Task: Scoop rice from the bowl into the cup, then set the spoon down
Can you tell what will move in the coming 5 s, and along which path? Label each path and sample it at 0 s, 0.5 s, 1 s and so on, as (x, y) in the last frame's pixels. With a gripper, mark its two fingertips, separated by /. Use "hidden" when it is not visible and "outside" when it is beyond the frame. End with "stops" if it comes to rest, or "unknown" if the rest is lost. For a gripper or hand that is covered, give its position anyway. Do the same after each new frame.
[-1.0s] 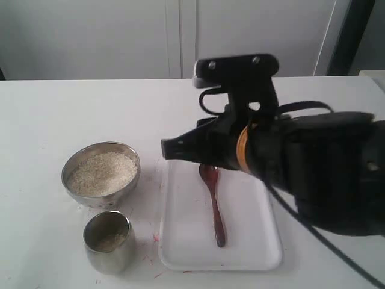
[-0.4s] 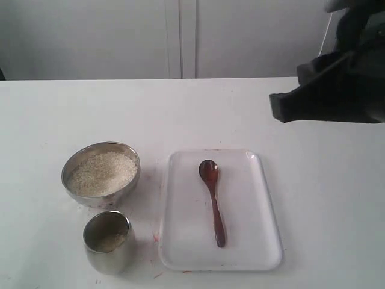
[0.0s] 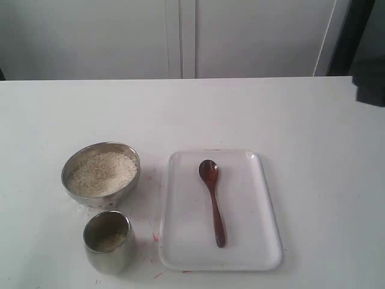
robot's right gripper: (354, 69)/(384, 68) outside outside outside outside outside outside outside outside outside outside

